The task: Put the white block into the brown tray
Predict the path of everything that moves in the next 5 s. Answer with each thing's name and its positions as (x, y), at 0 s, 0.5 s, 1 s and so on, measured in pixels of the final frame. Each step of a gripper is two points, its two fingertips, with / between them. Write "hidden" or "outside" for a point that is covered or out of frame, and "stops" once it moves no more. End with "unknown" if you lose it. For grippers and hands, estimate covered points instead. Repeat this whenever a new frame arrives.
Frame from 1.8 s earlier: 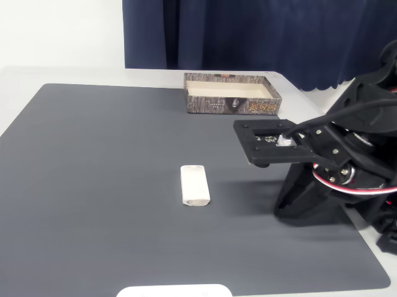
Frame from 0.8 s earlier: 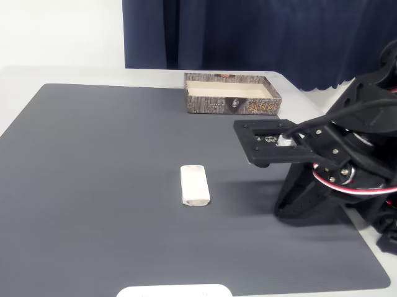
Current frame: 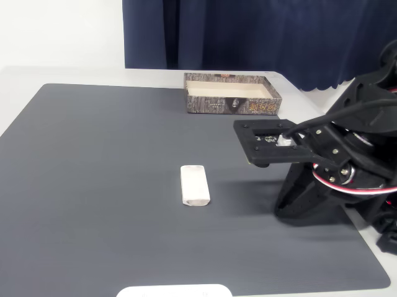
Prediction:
black robot gripper: (275, 212)/(278, 217) (276, 211)/(280, 216) (269, 202)/(272, 206) (247, 178)/(250, 182) (228, 167)/(231, 171) (211, 164)/(215, 168) (199, 163)/(204, 166) (195, 164)/(210, 167) (190, 167)/(235, 173) (181, 175)/(235, 180) (176, 180)/(228, 185)

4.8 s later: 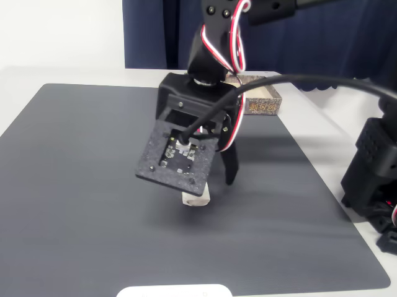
white block: (195, 185) (195, 185) (195, 185) (194, 185) (193, 185) (192, 185) (197, 170) (189, 112) (209, 87) (224, 75) (234, 78)
black robot gripper: (176, 179)/(230, 184) (176, 182)/(225, 186) (177, 184)/(220, 188) (178, 185)/(216, 189) (178, 185)/(210, 188) (179, 184)/(205, 188) (184, 166)/(210, 172) (185, 106)/(203, 117) (210, 82)/(213, 90) (225, 71)/(222, 78) (235, 74)/(233, 80)

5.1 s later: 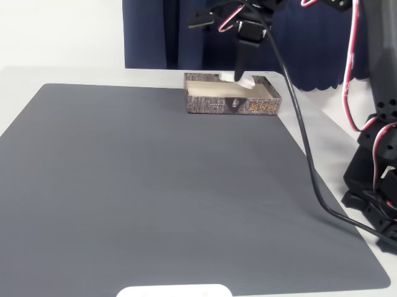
white block: (237, 79) (236, 85) (234, 89) (231, 91) (230, 92) (229, 94) stops
black robot gripper: (238, 75)/(236, 81) (237, 81)/(236, 87) (235, 84)/(234, 90) (233, 87)/(232, 94) (231, 86)/(230, 95) (229, 85)/(228, 93) (227, 83)/(227, 91) (243, 121)/(244, 127) (263, 170)/(266, 175) (271, 195)/(274, 200) (277, 213)/(280, 218)

